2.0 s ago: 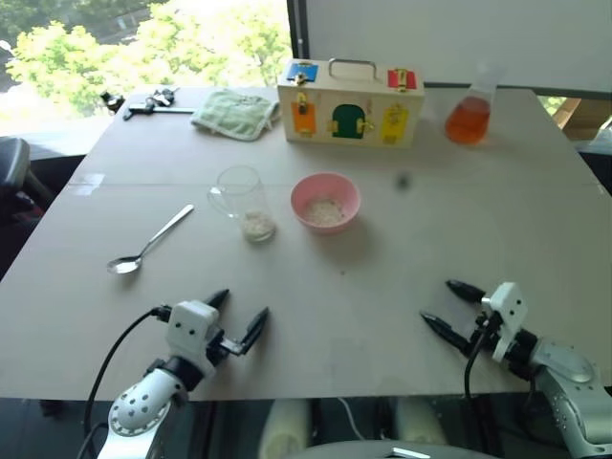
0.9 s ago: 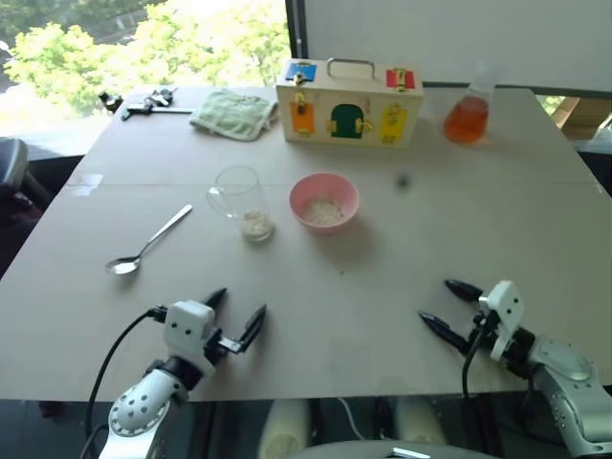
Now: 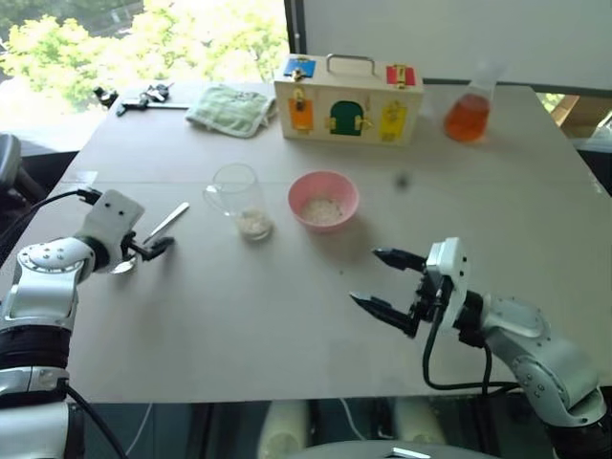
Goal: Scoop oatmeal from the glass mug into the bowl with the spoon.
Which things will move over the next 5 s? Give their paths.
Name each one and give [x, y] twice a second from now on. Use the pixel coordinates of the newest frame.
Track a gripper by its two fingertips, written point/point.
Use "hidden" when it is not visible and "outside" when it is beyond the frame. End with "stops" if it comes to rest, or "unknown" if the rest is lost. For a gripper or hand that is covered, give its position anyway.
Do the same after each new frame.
metal spoon: [146, 242] [142, 251] [157, 288] [230, 296] [298, 276] [325, 269] [327, 269] [333, 265] [339, 262] [336, 260] [342, 231]
glass mug with oatmeal: [241, 202] [232, 206] [226, 210] [231, 207] [236, 205] [237, 204] [234, 205] stops
left gripper: [140, 232]/[174, 240] [155, 238]/[160, 242] [169, 274]/[173, 278] [238, 284]/[242, 288] [302, 268]/[307, 272] [329, 262]/[334, 267] [320, 259]/[328, 265] [269, 239]/[292, 250] [218, 219]/[255, 235] [143, 208]/[181, 217] [186, 187]/[213, 199]
right gripper: [372, 251]/[349, 294] [373, 250]/[349, 292] [373, 248]/[349, 290] [358, 245]/[345, 275] [340, 241]/[340, 257] [335, 241]/[339, 250] [343, 241]/[345, 248] [353, 234]/[356, 241] [363, 227]/[366, 233] [358, 223]/[361, 229] [365, 190]/[368, 197]

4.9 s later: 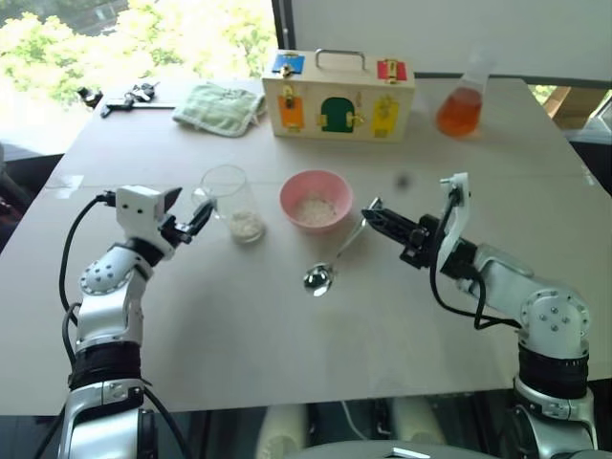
metal spoon: [339, 251] [351, 153] [291, 104] [271, 122] [271, 178] [271, 193] [271, 197] [278, 181] [285, 164] [284, 152] [301, 143]
glass mug with oatmeal: [231, 203] [231, 203] [246, 207] [259, 209] [263, 194] [264, 197] [264, 203] [263, 205] [263, 206] [257, 206] [250, 207]
left gripper: [182, 187]/[213, 200] [206, 187]/[212, 193] [223, 182]/[229, 186] [236, 186]/[242, 190] [246, 168]/[251, 173] [249, 168]/[254, 173] [250, 173]/[255, 179] [249, 174]/[254, 180] [248, 173]/[252, 179] [242, 174]/[246, 180] [233, 177]/[238, 182]
right gripper: [362, 211]/[365, 218] [375, 105]/[378, 113] [297, 54]/[301, 61] [274, 75]/[277, 82] [266, 142]/[269, 148] [269, 160]/[272, 165] [274, 164]/[278, 170] [289, 145]/[293, 151] [303, 124]/[306, 131] [310, 108]/[313, 115] [327, 103]/[330, 109]

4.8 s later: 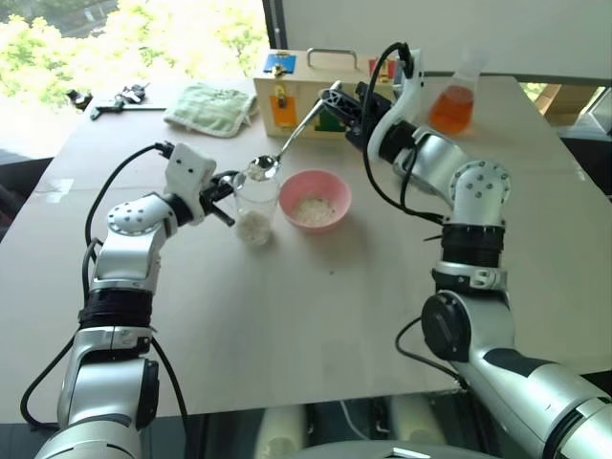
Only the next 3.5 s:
metal spoon: [291, 137] [316, 153] [329, 164] [310, 139] [295, 99] [266, 138] [237, 177] [223, 192]
glass mug with oatmeal: [254, 206] [244, 209] [234, 212] [229, 212] [230, 211] [224, 206] [218, 201] [215, 200]
left gripper: [239, 174]/[243, 180] [225, 181]/[230, 186] [212, 186]/[218, 191] [208, 186]/[213, 191] [209, 186]/[215, 191] [201, 184]/[208, 189] [193, 182]/[201, 186] [182, 182]/[201, 188]
right gripper: [320, 95]/[323, 101] [337, 114]/[340, 121] [340, 127]/[342, 134] [316, 103]/[315, 110] [336, 55]/[336, 64] [343, 80]/[342, 88] [350, 105]/[348, 112] [362, 133]/[361, 140]

